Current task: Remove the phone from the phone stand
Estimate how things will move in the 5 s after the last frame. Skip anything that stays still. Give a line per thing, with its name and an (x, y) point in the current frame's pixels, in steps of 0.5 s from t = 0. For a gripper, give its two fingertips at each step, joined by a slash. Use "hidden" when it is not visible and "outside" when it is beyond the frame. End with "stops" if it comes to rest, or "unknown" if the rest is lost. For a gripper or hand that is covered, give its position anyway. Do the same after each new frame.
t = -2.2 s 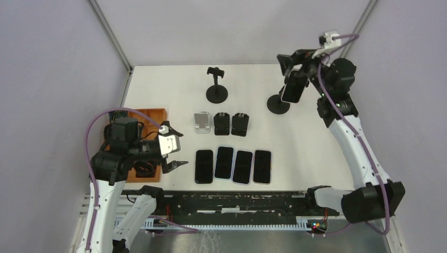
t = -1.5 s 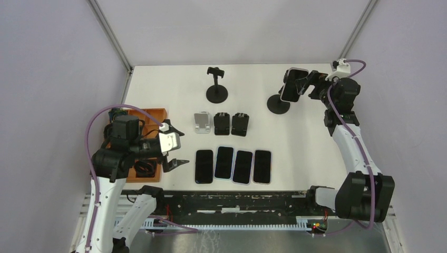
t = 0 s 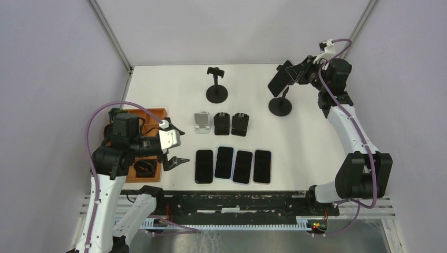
black phone with pale edge: (281, 79) (281, 77) (268, 94) (246, 118) (207, 145) (198, 152) (198, 156) (198, 159) (198, 160) (198, 158) (207, 140)
black round-base phone stand: (281, 93) (277, 95) (260, 111) (238, 134) (206, 160) (197, 165) (192, 167) (190, 170) stops
robot's left gripper: (185, 134)/(190, 158) (188, 134)/(192, 158) (191, 125)/(196, 148) (195, 122)/(198, 147) (199, 125)/(199, 150) (201, 143)/(199, 153) (199, 147)/(198, 155) (198, 149)/(197, 156) (197, 152)/(196, 160) (196, 157)/(195, 165) (193, 161)/(192, 169)
robot's right gripper: (288, 68)/(290, 68) (294, 59)/(296, 59) (278, 79)/(280, 78) (243, 102)/(243, 101) (198, 130)/(198, 129) (190, 133)/(190, 131) (195, 141)/(195, 136) (197, 152)/(195, 146) (193, 145)/(192, 143) (193, 144)/(192, 142) (203, 120)/(203, 118)

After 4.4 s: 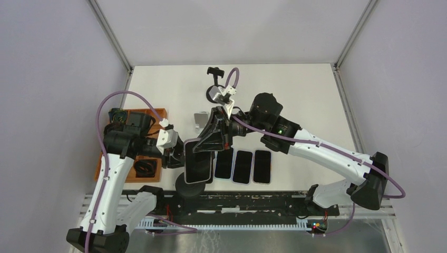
black phone with pale edge: (198, 161) (202, 146) (228, 116) (246, 124) (266, 146) (279, 160) stops
black round-base phone stand: (192, 174) (191, 173) (188, 173) (188, 169) (187, 167) (187, 167) (188, 167) (189, 166) (190, 168) (192, 170) (204, 161)
robot's left gripper: (197, 156)/(196, 164) (195, 160)/(194, 167) (191, 160)/(191, 167) (190, 153)/(190, 161) (189, 151)/(189, 159) (189, 153)/(189, 161) (190, 153)/(190, 161) (191, 152)/(191, 160) (191, 154)/(191, 162) (191, 155)/(190, 164) (191, 141)/(191, 167)
robot's right gripper: (193, 145)/(192, 143) (198, 130)/(198, 128) (234, 101)/(234, 98) (254, 106)/(255, 104) (272, 144)/(274, 143) (275, 145)/(277, 145) (276, 144)/(290, 144) (242, 127)/(253, 117) (197, 163)/(196, 142) (190, 162)/(189, 158) (202, 145)/(202, 141)

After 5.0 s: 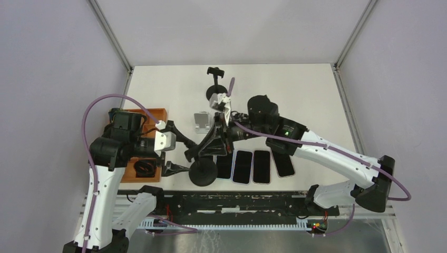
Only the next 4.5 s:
black round-base phone stand: (202, 165) (240, 112) (259, 91) (259, 87) stops
robot's left gripper: (191, 142)/(191, 168) (186, 128)/(192, 152) (182, 125)/(191, 146) (180, 128)/(190, 145) (176, 124)/(190, 140) (170, 119)/(186, 129) (169, 122)/(186, 129) (165, 118)/(182, 122) (163, 122)/(180, 125) (163, 116)/(180, 119)
robot's right gripper: (199, 150)/(199, 145) (245, 86)/(249, 83) (262, 71)/(265, 70) (259, 68)/(262, 67) (259, 73)/(274, 68) (288, 88)/(310, 87) (308, 133)/(328, 139) (316, 122)/(337, 130) (305, 118)/(327, 121) (305, 121)/(327, 123)

